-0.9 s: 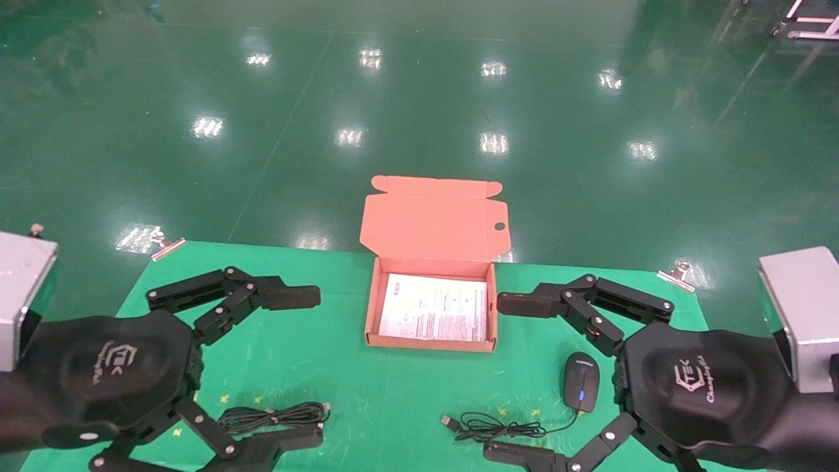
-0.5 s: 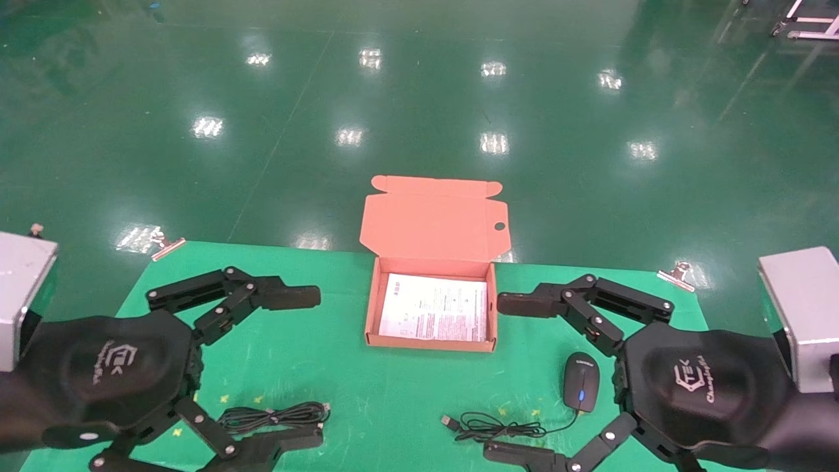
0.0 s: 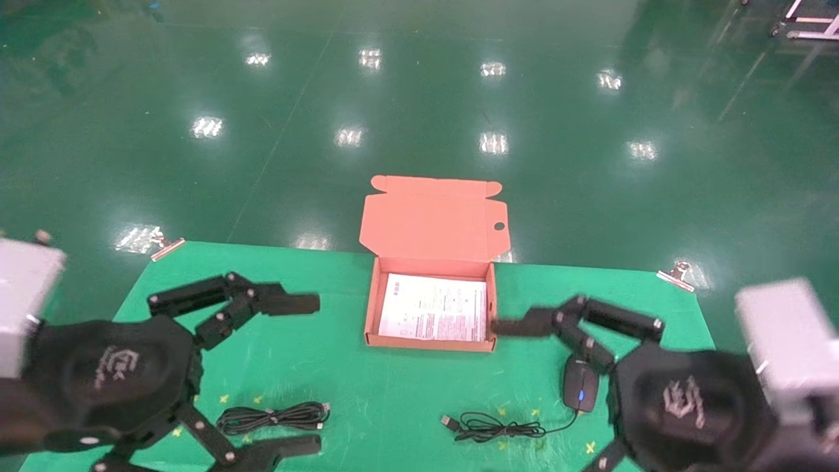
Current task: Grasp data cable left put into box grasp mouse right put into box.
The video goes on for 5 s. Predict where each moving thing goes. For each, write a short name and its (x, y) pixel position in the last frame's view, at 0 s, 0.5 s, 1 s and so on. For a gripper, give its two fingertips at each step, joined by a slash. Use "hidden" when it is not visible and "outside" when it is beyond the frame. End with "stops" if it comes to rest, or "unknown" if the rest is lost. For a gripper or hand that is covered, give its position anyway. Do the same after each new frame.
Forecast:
black coiled data cable: (274, 418) (274, 418) (274, 418) (274, 418) (274, 418) (274, 418) (274, 416) (281, 368) (293, 292) (304, 215) (324, 160)
black wired mouse: (581, 383) (581, 383) (581, 383) (581, 383) (581, 383) (581, 383) (581, 383) (562, 352) (530, 300) (498, 248) (460, 168)
robot's left gripper: (316, 443)/(317, 336) outside/(322, 408) (276, 467)/(294, 404) (274, 449)/(284, 393) (279, 443)/(282, 391) (277, 442)/(278, 393) (279, 437)/(280, 398) (281, 427)/(282, 409) (280, 377)/(280, 371) (312, 240)/(312, 234) (334, 176)/(333, 170)
robot's right gripper: (503, 463)/(504, 353) outside/(518, 423) outside/(542, 429) outside/(538, 420) (538, 465)/(523, 411) (531, 460)/(519, 409) (528, 454)/(518, 416) (523, 443)/(519, 427) (534, 369)/(534, 365) (507, 193)/(508, 189) (442, 102)/(443, 98)

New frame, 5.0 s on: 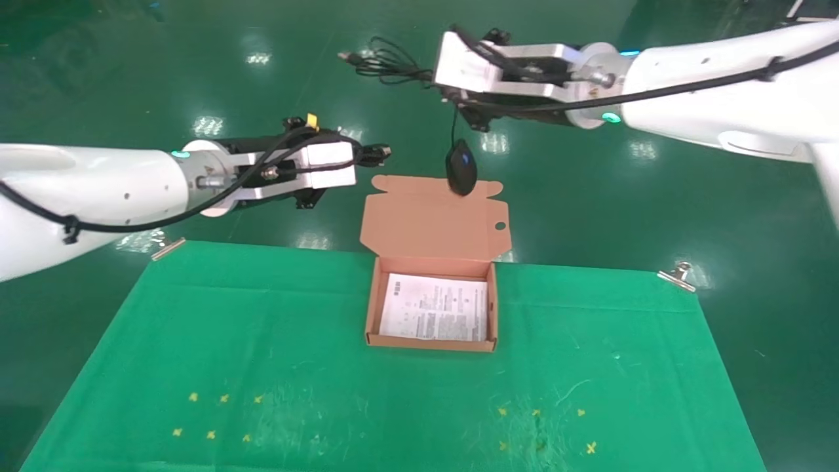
black coiled data cable: (324, 160) (296, 201) (235, 232) (231, 233) (278, 247) (336, 265) (378, 281) (420, 297) (437, 304) stops
black wired mouse: (460, 168) (433, 208) (406, 281) (406, 309) (410, 320) stops
robot's left gripper: (334, 176)/(333, 170) (304, 208)/(303, 202) (248, 240)/(248, 235) (236, 246)/(236, 241) (275, 257)/(275, 252) (368, 281)/(368, 276) (418, 297)/(419, 292) (425, 301)/(426, 295) (413, 256)/(414, 240) (390, 213)/(388, 177) (372, 285)/(358, 240)
robot's right gripper: (442, 102)/(443, 98) (409, 146)/(410, 142) (390, 217)/(391, 213) (423, 267)/(424, 264) (441, 289)/(443, 284) (496, 264)/(503, 247) (543, 267)/(560, 230) (552, 280)/(573, 233) (542, 234)/(563, 184) (537, 192)/(557, 136) (511, 246)/(533, 193)

